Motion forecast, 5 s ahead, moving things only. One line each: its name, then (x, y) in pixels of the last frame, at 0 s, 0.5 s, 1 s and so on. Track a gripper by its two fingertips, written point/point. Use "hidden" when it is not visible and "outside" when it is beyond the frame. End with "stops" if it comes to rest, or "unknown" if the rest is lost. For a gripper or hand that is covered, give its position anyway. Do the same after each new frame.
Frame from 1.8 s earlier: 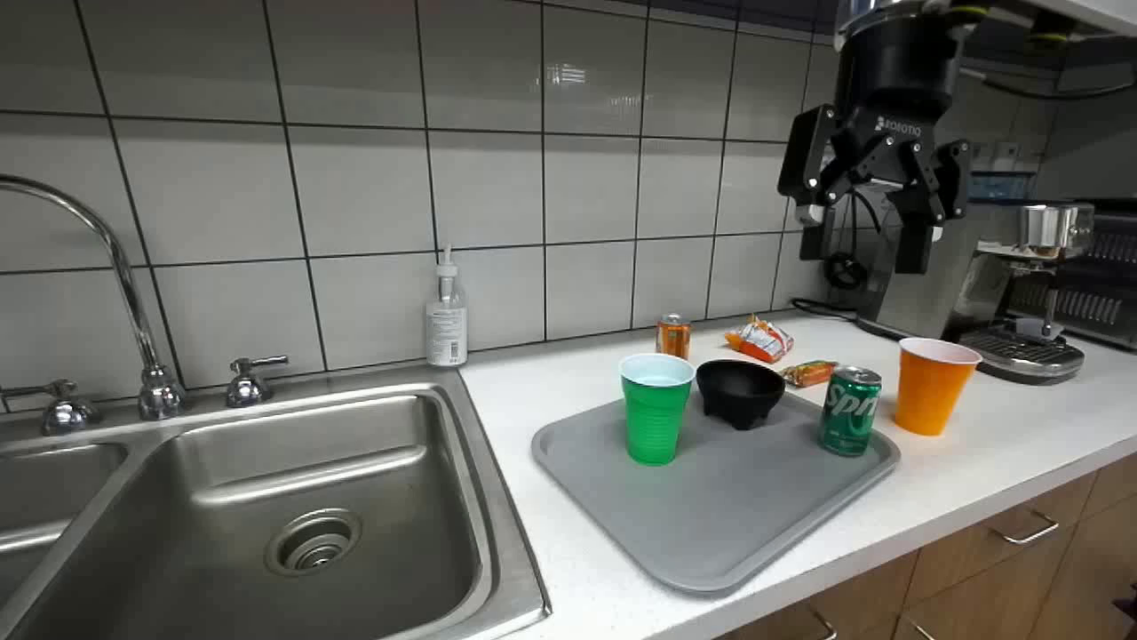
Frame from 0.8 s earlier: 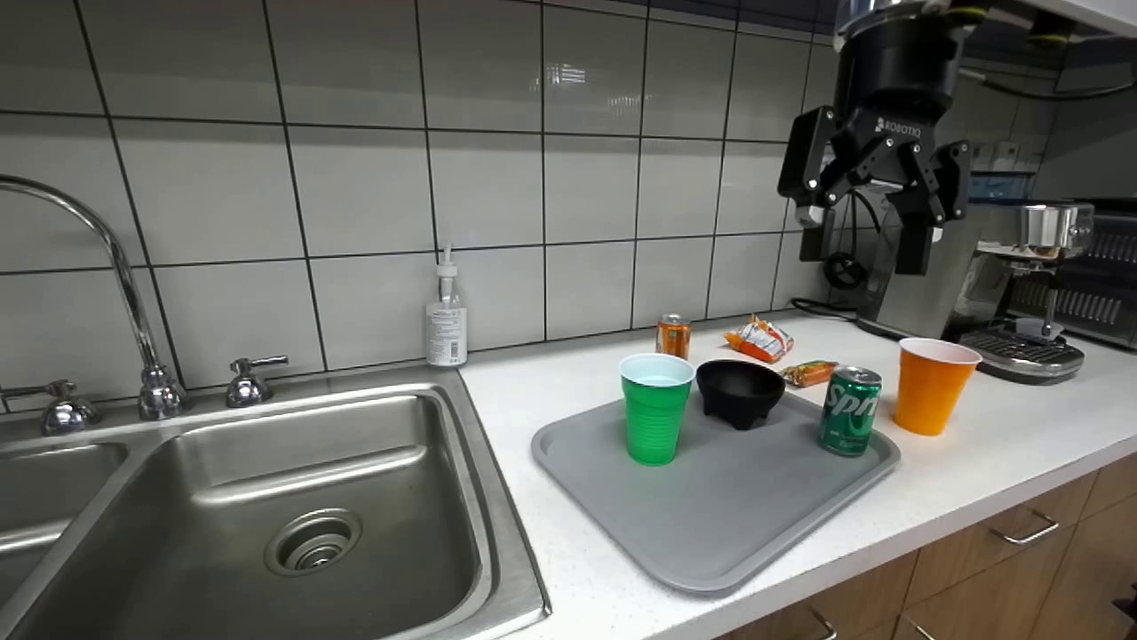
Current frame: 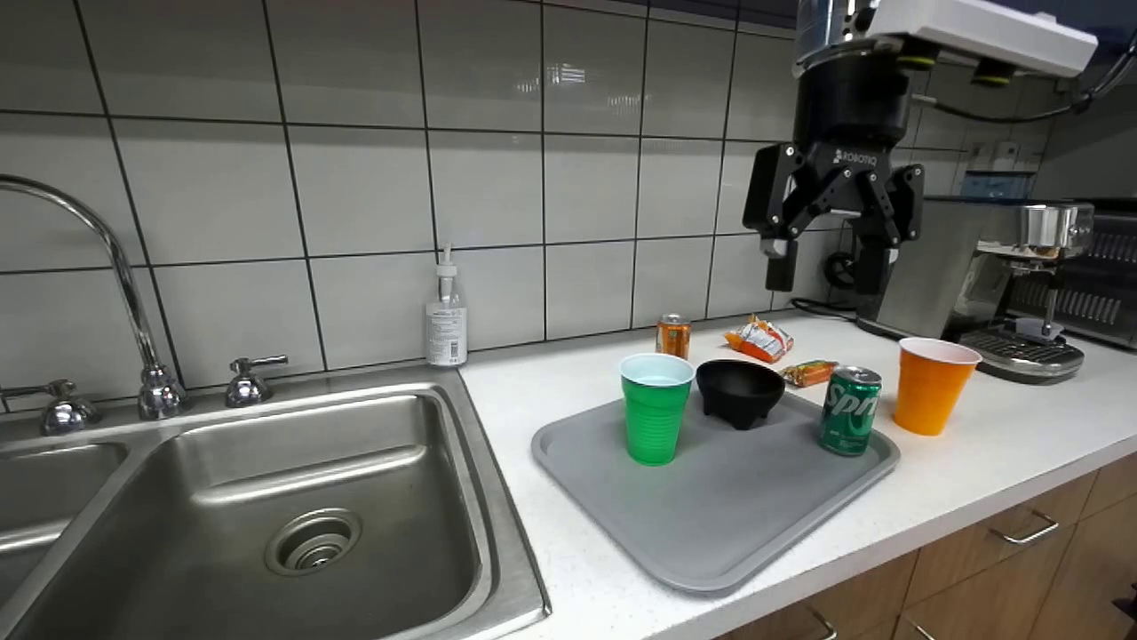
green plastic cup: (656, 407) (656, 407) (656, 407) (656, 407) (656, 407) (656, 407) (656, 407) (656, 407) (656, 407) (648, 400) (624, 381)
gripper: (864, 293)/(786, 291) (810, 316)/(734, 321) (779, 333)/(705, 345) (748, 334)/(678, 351) (709, 337)/(640, 354) (679, 353)/(612, 371) (663, 365)/(599, 382) (653, 371)/(593, 387) (634, 380)/(610, 386) (622, 375)/(618, 376) (599, 353)/(596, 353)

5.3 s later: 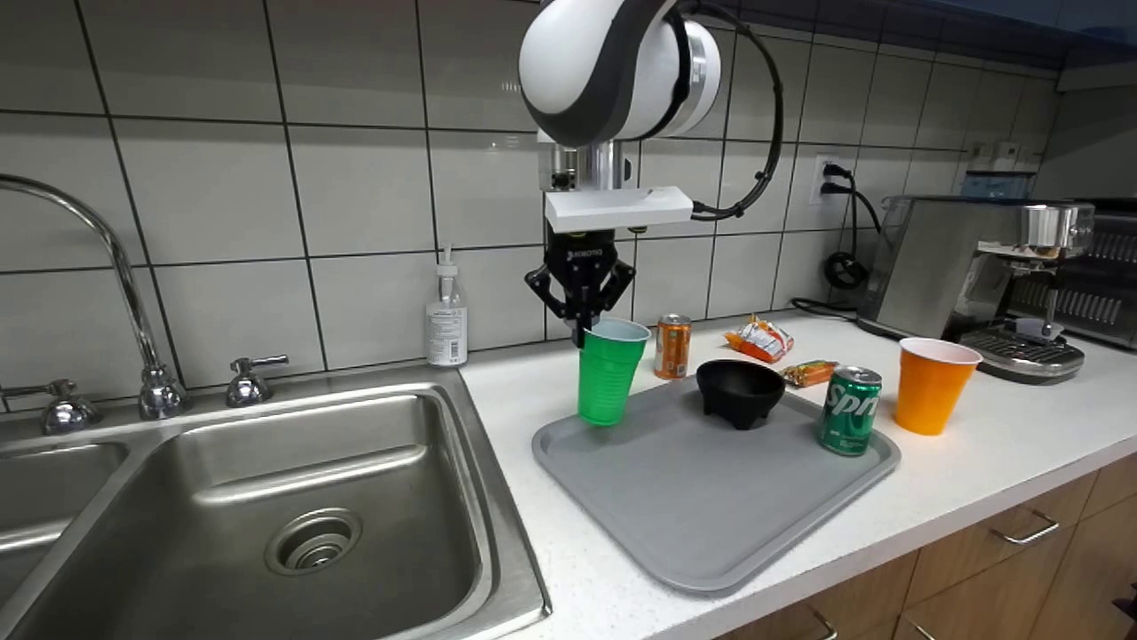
green plastic cup: (609, 370) (588, 370) (568, 371) (546, 364) (536, 369) (530, 371) stops
gripper: (583, 344)/(580, 345) (563, 345)/(559, 345) (544, 352)/(541, 353) (522, 340)/(519, 340) (514, 349)/(511, 350) (518, 346)/(503, 349) (529, 328)/(481, 335) (531, 307)/(472, 314) (549, 293)/(487, 300) (593, 288)/(528, 295) (650, 283)/(583, 290)

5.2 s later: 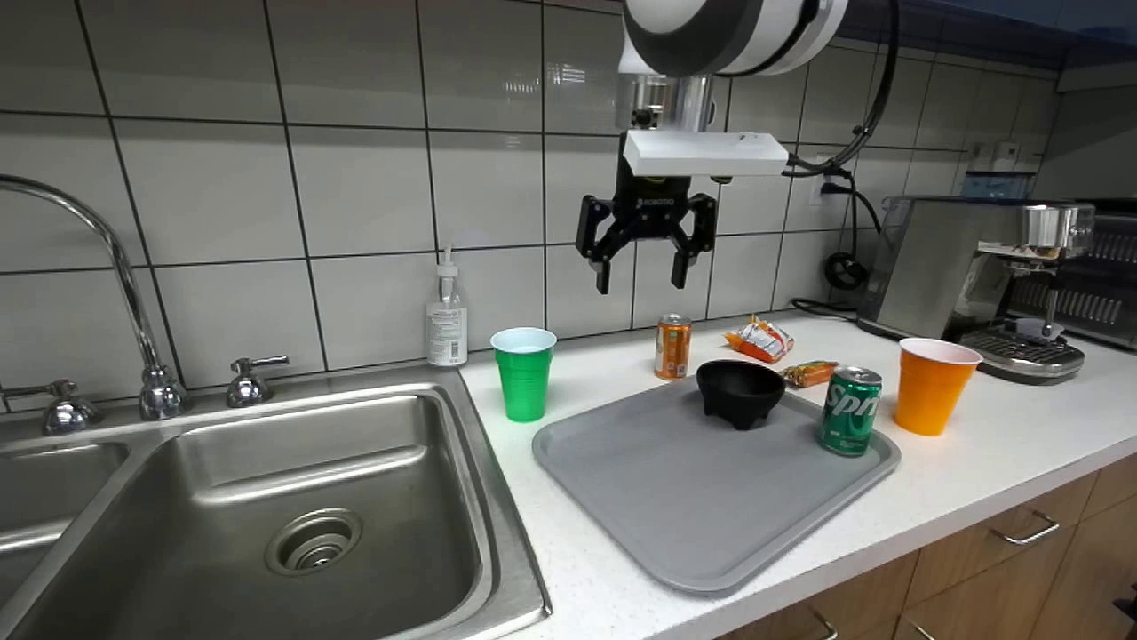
black footed bowl: (739, 391) (739, 391) (739, 391) (739, 391) (739, 391) (739, 391) (740, 391) (740, 391) (737, 387) (725, 380) (707, 374)
gripper: (674, 284)/(606, 291) (729, 299)/(660, 306) (760, 307)/(694, 314) (767, 329)/(705, 337) (753, 346)/(697, 355) (742, 363)/(687, 373) (738, 376)/(685, 386) (723, 389)/(691, 395) (703, 387)/(699, 388) (691, 380)/(687, 381) (673, 371)/(668, 373)

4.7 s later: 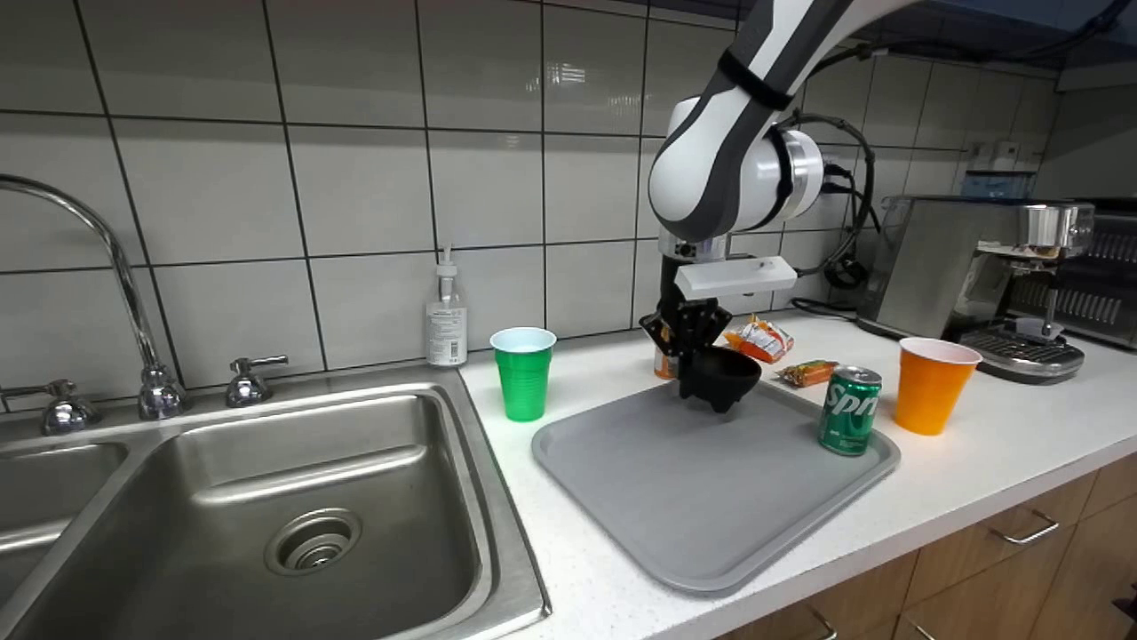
black footed bowl: (718, 377) (698, 371) (682, 364) (667, 358) (645, 359) (623, 361) (613, 364) stops
gripper: (684, 376)/(679, 377) (663, 371)/(659, 372) (647, 365)/(643, 367) (634, 361)/(630, 363) (614, 362)/(610, 364) (595, 367)/(592, 369) (587, 370)/(584, 372) (592, 357)/(572, 369) (609, 338)/(569, 358) (634, 335)/(592, 353) (669, 337)/(625, 356)

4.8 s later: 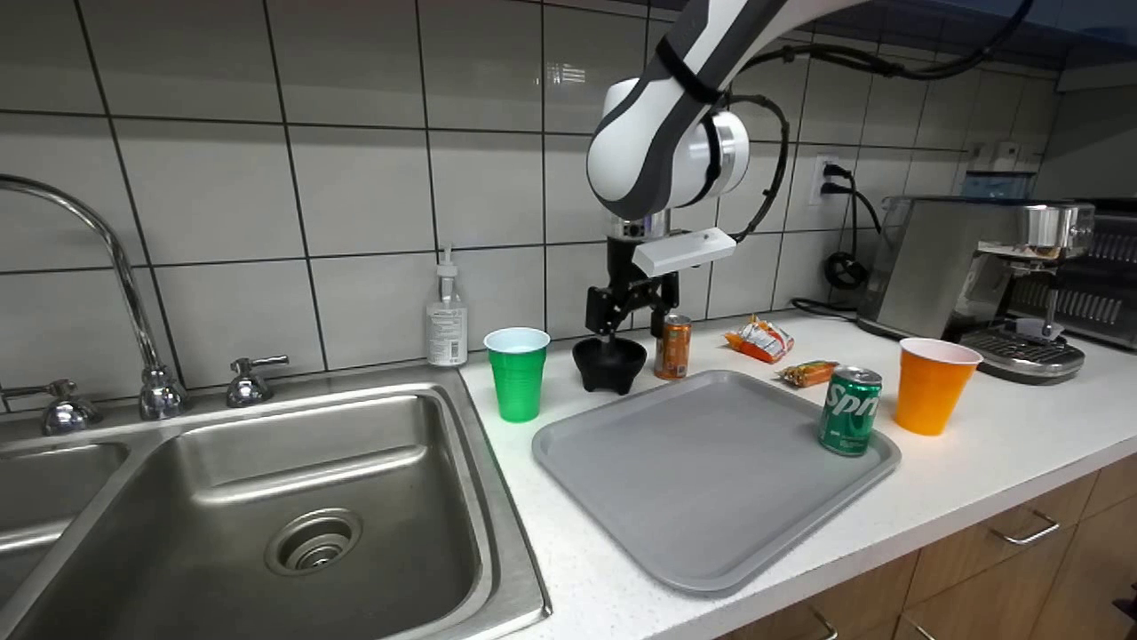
gripper: (655, 337)/(612, 356) (692, 340)/(647, 358) (737, 341)/(688, 358) (786, 337)/(733, 351) (828, 332)/(771, 344) (865, 343)/(804, 353) (885, 355)/(822, 364) (891, 369)/(826, 377) (893, 385)/(827, 391) (894, 388)/(827, 393) (883, 389)/(826, 393)

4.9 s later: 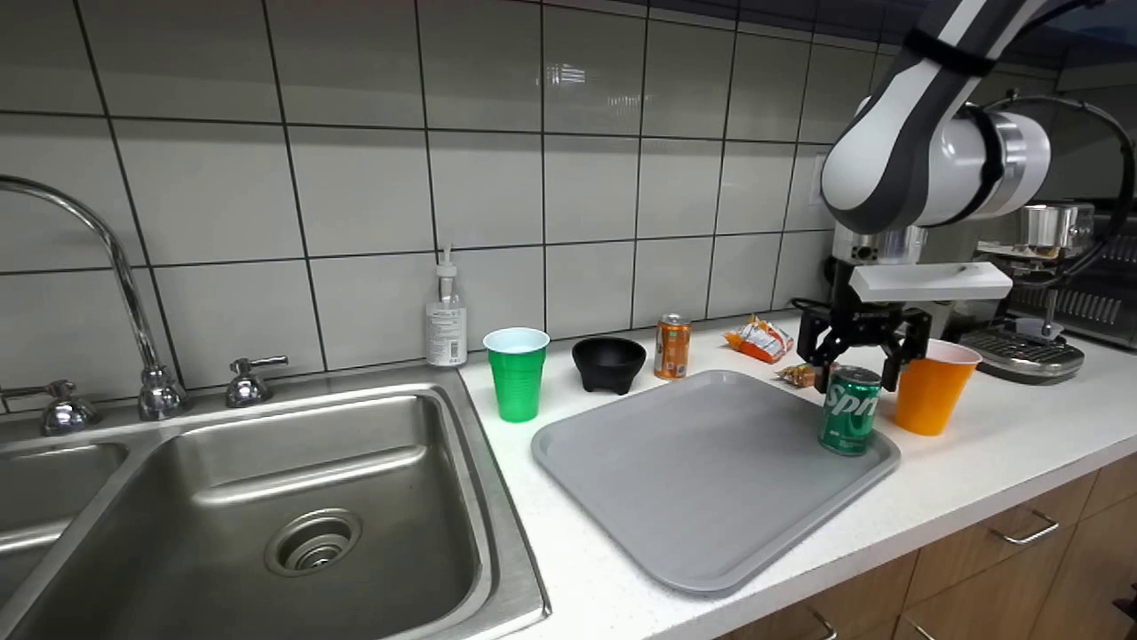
green Sprite can: (849, 411) (849, 411) (830, 406) (810, 400) (767, 401) (720, 412) (673, 425) (636, 443) (608, 462) (594, 491) (581, 519)
gripper: (886, 387)/(824, 391) (873, 391)/(829, 394) (862, 390)/(819, 393) (835, 382)/(792, 386) (790, 380)/(749, 386) (738, 386)/(696, 394) (694, 399)/(652, 410) (655, 412)/(612, 428) (628, 427)/(582, 446) (609, 449)/(561, 474) (601, 477)/(554, 506)

